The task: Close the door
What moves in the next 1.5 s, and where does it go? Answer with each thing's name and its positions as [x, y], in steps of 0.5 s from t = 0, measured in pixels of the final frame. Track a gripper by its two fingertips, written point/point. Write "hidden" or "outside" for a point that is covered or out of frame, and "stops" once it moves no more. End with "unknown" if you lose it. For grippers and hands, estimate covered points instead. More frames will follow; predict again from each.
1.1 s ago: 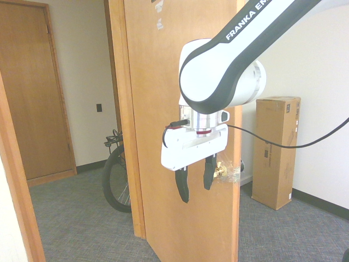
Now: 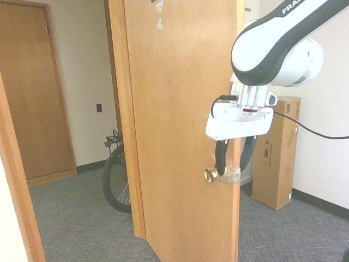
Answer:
robot gripper: [221, 175]/[242, 171] [239, 165]/[260, 162] [266, 157]/[285, 156] [231, 141]/[248, 151]

